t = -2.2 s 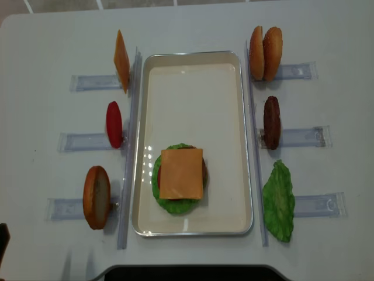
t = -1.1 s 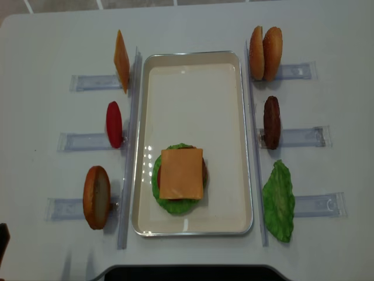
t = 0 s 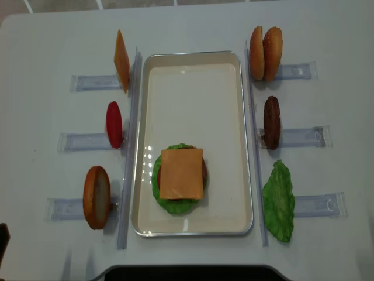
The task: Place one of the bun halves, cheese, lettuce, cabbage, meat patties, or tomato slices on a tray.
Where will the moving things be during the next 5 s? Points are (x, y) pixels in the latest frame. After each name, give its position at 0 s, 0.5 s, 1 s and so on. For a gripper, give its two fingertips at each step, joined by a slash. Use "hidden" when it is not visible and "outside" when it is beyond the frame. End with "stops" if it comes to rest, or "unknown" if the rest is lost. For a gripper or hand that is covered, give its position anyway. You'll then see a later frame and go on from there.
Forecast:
sesame top bun half: (257, 53) (257, 53) (257, 53) (257, 53) (257, 53) (257, 53) (257, 53) (257, 53) (257, 53) (258, 50) (265, 33)
right gripper: outside outside outside (337, 21)/(367, 24) (240, 16)/(267, 12) (246, 38)/(277, 34) (242, 47)/(270, 44) (237, 54)/(266, 53) (245, 55)/(265, 54) (252, 52)/(267, 50) (259, 34)/(273, 30)

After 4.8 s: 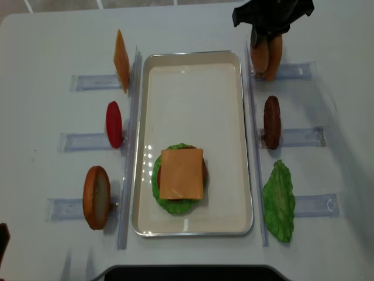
sesame top bun half: (259, 46) (274, 10) (256, 59) (238, 108) (219, 157) (199, 166) (178, 174) (177, 170) (177, 162) (177, 163) (175, 168)
right gripper: (254, 47)/(269, 44) (268, 8)/(282, 4) (251, 58)/(263, 57) (235, 109)/(244, 109) (218, 159)/(224, 162) (198, 167)/(205, 169) (178, 174)/(185, 176) (176, 170)/(183, 172) (176, 161)/(183, 164) (176, 162)/(183, 164) (173, 166)/(180, 169)

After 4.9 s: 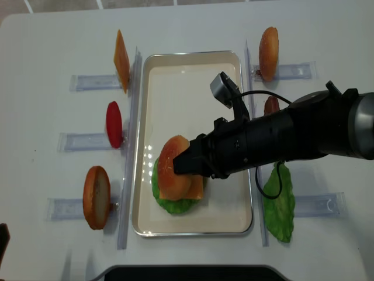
sesame top bun half: (175, 168) (174, 170) (178, 170) (182, 169) stops
right gripper: (174, 166)/(181, 169) (172, 167)/(180, 170) (170, 166)/(186, 173) (180, 154)/(198, 164) (190, 124)/(206, 136) outside outside outside outside outside outside

